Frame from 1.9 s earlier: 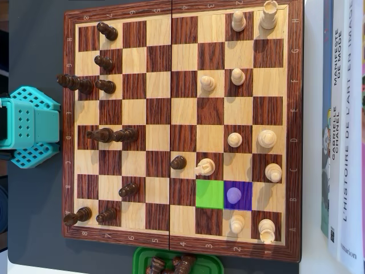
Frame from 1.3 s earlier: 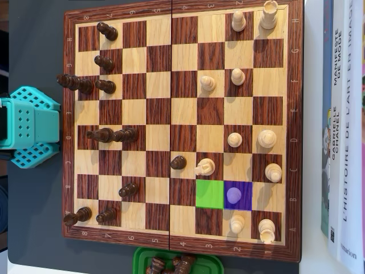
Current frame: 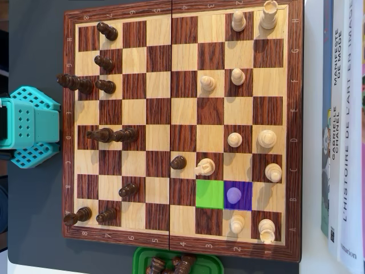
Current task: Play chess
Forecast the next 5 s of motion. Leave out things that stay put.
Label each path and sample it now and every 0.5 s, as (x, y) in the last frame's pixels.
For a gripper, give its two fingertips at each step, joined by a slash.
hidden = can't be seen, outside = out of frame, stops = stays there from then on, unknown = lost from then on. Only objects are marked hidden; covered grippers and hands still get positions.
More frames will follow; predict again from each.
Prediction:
gripper: outside outside (63, 120)/(60, 146) (112, 156)/(112, 178) (171, 166)/(172, 187) (202, 175)/(203, 195) (220, 178)/(221, 197) (224, 185)/(225, 204) (231, 188)/(232, 206) (232, 188)/(232, 206) (230, 186)/(231, 203)

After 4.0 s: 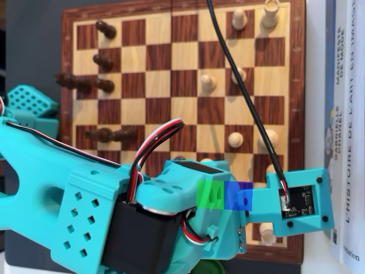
gripper: (231, 188)/(232, 206) (232, 188)/(232, 206) (230, 186)/(231, 203) (229, 185)/(230, 202) (230, 185)/(231, 202) (230, 185)/(230, 190) (230, 185)/(230, 190) (230, 187)/(230, 191) (211, 185)/(211, 189) (202, 186)/(202, 191) (195, 183)/(195, 188)

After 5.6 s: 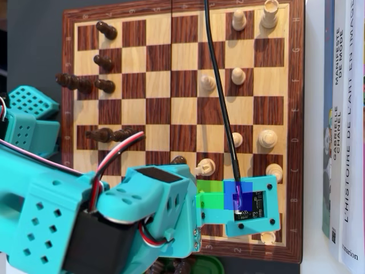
gripper: (193, 188)/(192, 193) (199, 188)/(199, 192) (202, 188)/(202, 192) (202, 188)/(202, 192) (202, 188)/(202, 195) (203, 189)/(203, 198) (205, 190)/(205, 200) (199, 188)/(199, 203) (202, 192)/(202, 211) (170, 178)/(169, 198) (114, 149)/(111, 170)

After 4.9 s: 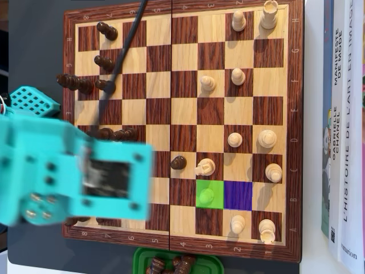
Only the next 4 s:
gripper: (118, 158)/(115, 178) (125, 136)/(123, 161) (72, 109)/(70, 147) outside outside stops

